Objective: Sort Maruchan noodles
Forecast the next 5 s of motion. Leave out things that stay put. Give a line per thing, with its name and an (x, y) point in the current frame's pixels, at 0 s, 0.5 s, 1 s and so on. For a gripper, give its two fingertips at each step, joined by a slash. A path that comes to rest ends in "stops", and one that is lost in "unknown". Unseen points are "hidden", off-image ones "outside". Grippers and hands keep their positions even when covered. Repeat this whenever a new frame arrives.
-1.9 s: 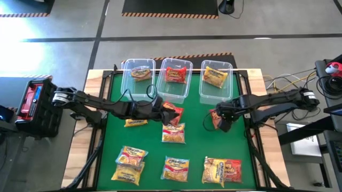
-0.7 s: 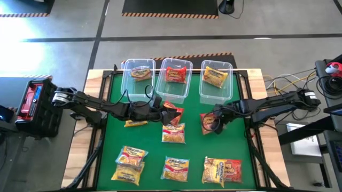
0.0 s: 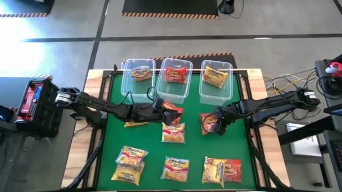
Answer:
red noodle packet: (211, 123) (199, 124) (197, 124) (197, 125) (196, 125) (195, 125) (194, 125) (192, 125) (191, 125) stops
robot's left gripper: (178, 112)/(181, 114) (180, 117)/(184, 118) (183, 125)/(187, 126) (190, 127)/(194, 128) (189, 126)/(193, 127) (191, 128)/(195, 128) (190, 128)/(194, 128) (188, 126)/(192, 127) (183, 123)/(188, 126) stops
robot's right gripper: (216, 126)/(218, 123) (203, 127)/(205, 124) (204, 127)/(205, 124) (208, 128)/(210, 125) (210, 127)/(212, 125) (205, 127)/(206, 125) (203, 128)/(204, 126) (202, 130)/(203, 128) (202, 130)/(203, 128) (200, 130)/(201, 128) (195, 130)/(195, 128)

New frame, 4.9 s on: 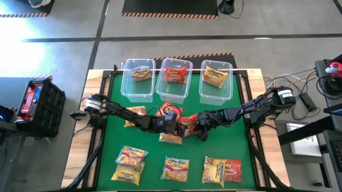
red noodle packet: (189, 125) (188, 126) (188, 127) (187, 129) (185, 119) (182, 102) (176, 78) (174, 74) (175, 76) (174, 79) (172, 82)
robot's left gripper: (182, 124)/(187, 126) (182, 124)/(187, 127) (184, 127)/(186, 128) (186, 126)/(187, 127) (184, 118)/(186, 119) (180, 100)/(182, 101) (173, 77)/(175, 78) (170, 72)/(172, 74) (173, 76)/(174, 78) (175, 77)/(176, 79) (174, 67)/(177, 71)
robot's right gripper: (196, 130)/(196, 128) (192, 130)/(193, 127) (194, 133)/(195, 131) (205, 132)/(206, 130) (206, 132)/(207, 130) (207, 131)/(207, 129) (207, 126)/(207, 124) (209, 123)/(210, 121) stops

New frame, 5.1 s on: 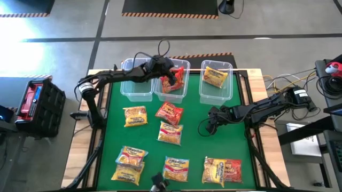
yellow noodle packet: (214, 171) (214, 171) (214, 171) (214, 171) (214, 171) (210, 170) (208, 168) (207, 165) (205, 154) (206, 148) (207, 148)
robot's left gripper: (174, 66)/(177, 70) (178, 80)/(180, 84) (172, 111)/(175, 115) (177, 126)/(180, 129) (195, 149)/(197, 152) (201, 155)/(204, 159) (198, 166)/(200, 170) (200, 168)/(203, 172) (200, 166)/(203, 170) (202, 151)/(205, 154) (196, 148)/(198, 152)
robot's right gripper: (209, 121)/(210, 120) (209, 123)/(210, 122) (201, 131)/(202, 130) (205, 151)/(207, 149) (219, 171)/(220, 167) (217, 176)/(218, 171) (214, 173)/(215, 168) (212, 170)/(213, 165) (208, 156)/(209, 150) (209, 154)/(212, 150) (213, 156)/(216, 153)

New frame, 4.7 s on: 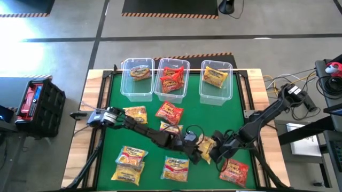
yellow noodle packet: (206, 148) (207, 148) (208, 148) (208, 147) (206, 147) (206, 146) (206, 144) (205, 141) stops
robot's left gripper: (199, 148)/(202, 152) (194, 147)/(197, 151) (199, 145)/(202, 150) (197, 145)/(200, 150) (195, 145)/(198, 149) (195, 145)/(198, 149) (195, 142)/(198, 146) (194, 141)/(197, 144) stops
robot's right gripper: (210, 155)/(212, 151) (216, 153)/(219, 150) (217, 151)/(220, 148) (217, 151)/(221, 148) (213, 156)/(215, 152) (220, 153)/(223, 149) (219, 144)/(224, 140) (215, 141)/(221, 137) (208, 140)/(215, 136) (201, 141)/(206, 137) (202, 141)/(205, 138)

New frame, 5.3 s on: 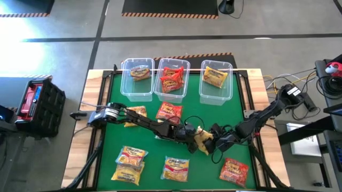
yellow noodle packet: (204, 140) (208, 136) (221, 108) (224, 89) (224, 78) (220, 79) (216, 80) (213, 82) stops
robot's left gripper: (193, 138)/(196, 141) (190, 135)/(193, 139) (185, 122)/(188, 127) (186, 113)/(188, 118) (186, 105)/(189, 109) (184, 103)/(188, 106) (184, 103)/(187, 106) (183, 102)/(187, 105) (182, 100)/(186, 104) (188, 111)/(191, 115) (187, 125)/(190, 129)
robot's right gripper: (203, 142)/(205, 140) (209, 137)/(211, 135) (222, 111)/(224, 109) (225, 85)/(228, 83) (223, 80)/(224, 77) (219, 81)/(220, 78) (219, 81)/(220, 76) (220, 74)/(221, 68) (212, 78)/(215, 74) (211, 95)/(214, 90) (223, 139)/(225, 134)

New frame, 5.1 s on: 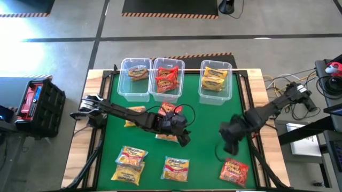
yellow noodle packet: (213, 83) (213, 83) (213, 83) (212, 87) (212, 91) (211, 95) stops
red noodle packet: (234, 172) (234, 172) (234, 172) (225, 164) (217, 155) (208, 147) (207, 147) (197, 135) (196, 132) stops
robot's left gripper: (187, 127)/(190, 131) (192, 134)/(195, 138) (188, 139)/(192, 143) (188, 137)/(192, 140) (188, 131)/(192, 135) (188, 124)/(191, 129) (187, 132)/(190, 137) (185, 138)/(189, 142) (179, 133)/(183, 137) (180, 128)/(184, 132) (195, 136)/(199, 138)
robot's right gripper: (229, 146)/(230, 141) (238, 170)/(238, 164) (240, 174)/(239, 168) (221, 159)/(221, 153) (209, 133)/(210, 127) (213, 149)/(212, 143) (211, 151)/(209, 145) (201, 140)/(202, 135) (200, 132)/(201, 129) (205, 132)/(206, 128) (206, 133)/(207, 129)

